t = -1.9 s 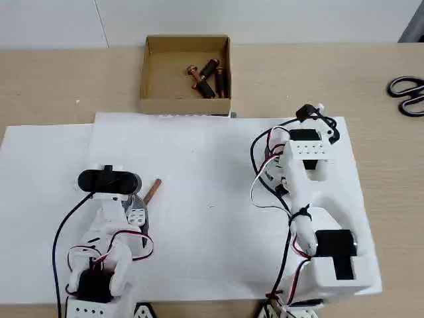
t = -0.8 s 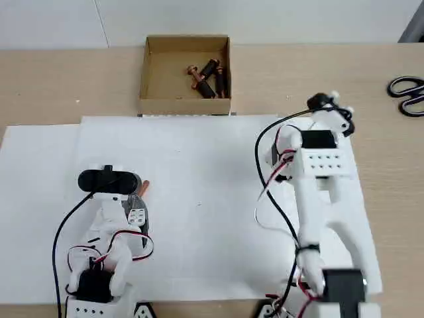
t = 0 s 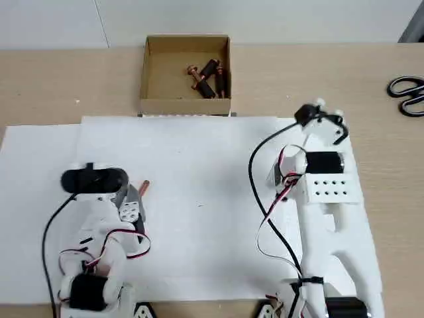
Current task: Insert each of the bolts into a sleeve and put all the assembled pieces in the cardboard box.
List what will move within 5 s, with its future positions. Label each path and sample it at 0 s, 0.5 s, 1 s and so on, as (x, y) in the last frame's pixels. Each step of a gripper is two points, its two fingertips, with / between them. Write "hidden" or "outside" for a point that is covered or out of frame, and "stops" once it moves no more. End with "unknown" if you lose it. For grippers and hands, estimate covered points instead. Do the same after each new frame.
copper bolt: (135, 201) (135, 201) (135, 201) (135, 201) (135, 201) (135, 201) (135, 201) (134, 200) (135, 176) (132, 175) (133, 187)
left gripper: (122, 172)/(131, 184) (102, 157)/(111, 157) (124, 149)/(133, 151) (116, 177)/(127, 182) (122, 195)/(136, 205) (122, 198)/(139, 211) (122, 201)/(139, 213) (125, 203)/(135, 210) (129, 180)/(138, 181) (131, 183)/(139, 176) (136, 193)/(138, 183)
right gripper: (287, 184)/(300, 189) (284, 193)/(297, 198) (298, 200)/(310, 206) (303, 201)/(316, 208) stops

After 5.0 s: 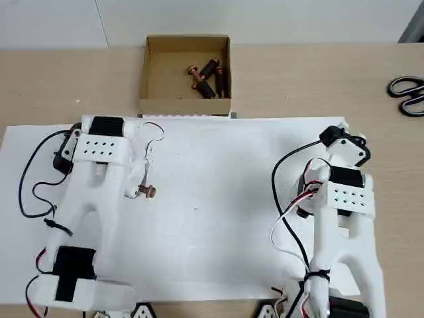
left gripper: (136, 193)/(138, 183) (133, 193)/(142, 176) (118, 192)/(146, 180) (106, 187)/(145, 189) (105, 189)/(134, 193) (110, 185)/(122, 189) (116, 184)/(123, 189) (123, 184)/(127, 194) (132, 185)/(133, 200) (141, 187)/(140, 206) (145, 188)/(144, 203)

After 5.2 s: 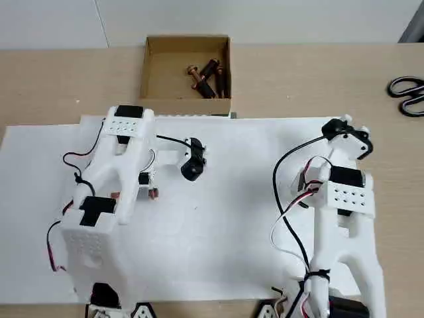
copper bolt: (135, 194) hidden hidden (158, 113) (150, 162) (151, 179) (158, 174) (177, 180) (180, 181) (183, 182) (186, 185)
black sleeve: hidden hidden hidden (283, 168) (267, 176) (253, 185) (211, 196) (199, 198) stops
left gripper: (145, 189)/(144, 198) (151, 155)/(154, 162) (157, 121)/(164, 125) (155, 104)/(166, 106) (144, 150)/(155, 152) (138, 167)/(152, 165) (144, 165)/(159, 160) (163, 169)/(178, 166) (166, 169)/(181, 167) (169, 170)/(184, 168) (172, 171)/(188, 171)
right gripper: (304, 195)/(317, 202) (300, 191)/(314, 197) (297, 187)/(311, 191) (276, 170)/(291, 172) (259, 177)/(275, 176) (244, 184)/(260, 180) (202, 198)/(218, 189) (189, 200)/(205, 190) stops

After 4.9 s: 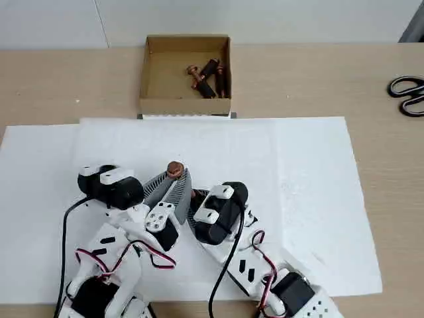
copper bolt: (185, 184) (188, 189) (192, 195) (195, 200) (202, 198) (239, 180) (265, 160) (263, 121) (244, 73) (226, 46) (214, 54)
black sleeve: (198, 199) (197, 200) (197, 201) (196, 201) (203, 199) (240, 183) (265, 163) (263, 124) (244, 75) (226, 47) (214, 55)
left gripper: (172, 170)/(187, 168) (172, 175)/(192, 181) (173, 180)/(197, 193) (174, 185)/(202, 206) (159, 174)/(178, 181) (138, 175)/(147, 176) (138, 174)/(144, 175) (134, 173)/(140, 174) stops
right gripper: (189, 202)/(204, 191) (189, 203)/(204, 190) (188, 204)/(204, 190) (188, 205)/(203, 189) (194, 201)/(209, 188) (230, 181)/(247, 173) (256, 155)/(274, 150) (253, 118)/(270, 114) (235, 73)/(251, 70) (218, 47)/(234, 44) (206, 53)/(222, 50)

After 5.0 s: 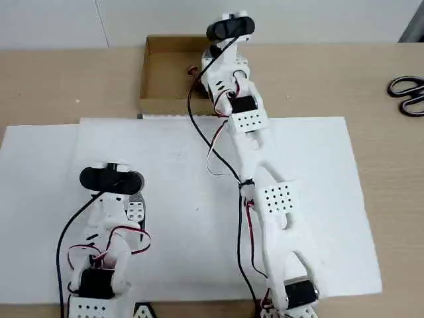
copper bolt: (214, 54) (213, 62) (212, 69) stops
black sleeve: (214, 55) (211, 66) (209, 74) stops
right gripper: (206, 53)/(222, 50) (215, 54)/(233, 52) (225, 57)/(245, 55) (244, 62)/(262, 62) (253, 60)/(271, 60) (264, 52)/(282, 53) (292, 78)/(310, 80) (309, 146)/(326, 149) (297, 194)/(313, 197) (289, 208)/(305, 210) (287, 211)/(302, 211)

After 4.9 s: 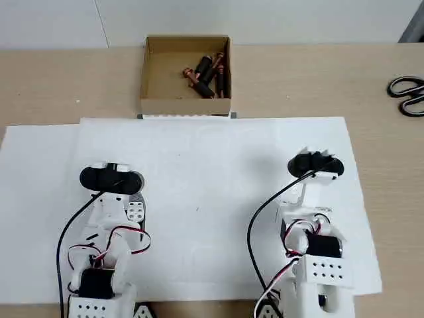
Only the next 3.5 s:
right gripper: (287, 212)/(302, 213) (287, 207)/(301, 207) (288, 195)/(297, 194) stops

